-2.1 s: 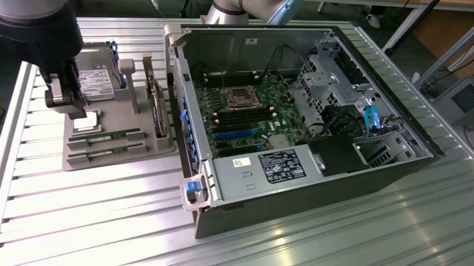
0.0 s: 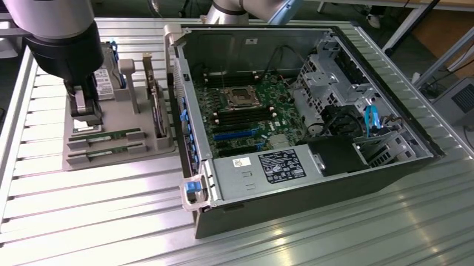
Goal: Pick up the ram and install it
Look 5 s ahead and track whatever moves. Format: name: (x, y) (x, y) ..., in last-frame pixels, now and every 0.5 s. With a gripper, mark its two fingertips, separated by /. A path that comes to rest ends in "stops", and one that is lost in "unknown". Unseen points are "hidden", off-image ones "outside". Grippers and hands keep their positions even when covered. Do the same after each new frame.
robot gripper: (88, 127)/(89, 119) (91, 131)/(92, 123) (95, 134)/(96, 126) (100, 138)/(100, 129) (103, 141)/(103, 133) (105, 145)/(105, 137) (106, 149)/(106, 142) (106, 151)/(106, 144) (106, 153)/(106, 145) stops

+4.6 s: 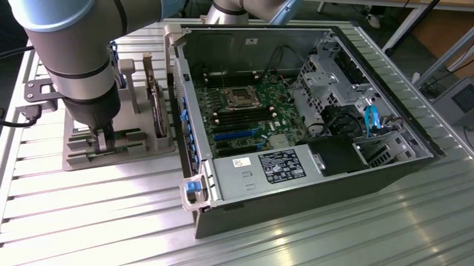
green RAM stick: (106, 152) (106, 152) (107, 151) (106, 151) (105, 146) (103, 142) (101, 137) (98, 132) (95, 127) (94, 122) (92, 117)
robot gripper: (105, 154)/(105, 147) (105, 153)/(105, 149) (105, 152)/(105, 149) (105, 151)/(105, 148) (104, 147)/(104, 144) (101, 142)/(101, 139) (99, 137)/(99, 134) (96, 132)/(96, 129) (93, 127)/(93, 124) (92, 123)/(92, 120) (90, 118)/(90, 115)

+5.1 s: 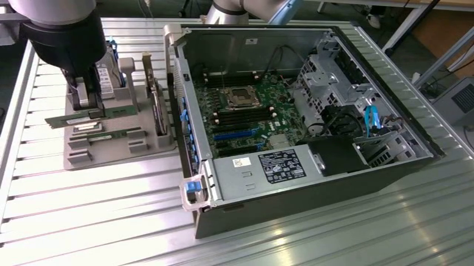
green RAM stick: (92, 117) (87, 105) (82, 94) (85, 84) (119, 83) (144, 82) (173, 81) (196, 79) (218, 79) (237, 79) (250, 82)
robot gripper: (90, 117)/(90, 114) (87, 105)/(87, 102) (84, 94)/(84, 91) (88, 84)/(88, 81) (123, 83)/(123, 80) (150, 82)/(150, 79) (179, 81)/(179, 78) (202, 80)/(202, 77) (223, 80)/(223, 77) (243, 79)/(242, 76) (256, 82)/(255, 79)

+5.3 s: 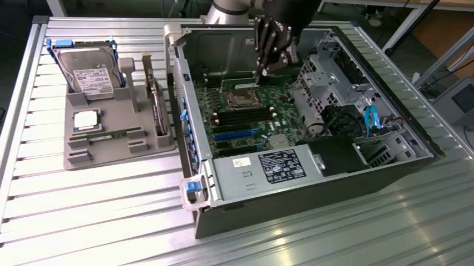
green RAM stick: (257, 84) (264, 83) (267, 84) (264, 88) (261, 91) (259, 94) (257, 97) (255, 100) (253, 104) (251, 108) (249, 112)
robot gripper: (262, 84)/(261, 81) (269, 84)/(268, 81) (272, 85)/(271, 82) (269, 88)/(268, 85) (266, 91)/(265, 88) (264, 94)/(263, 91) (262, 97)/(261, 94) (260, 100)/(259, 98) (258, 104)/(257, 101) (256, 108)/(255, 105) (254, 111)/(253, 108)

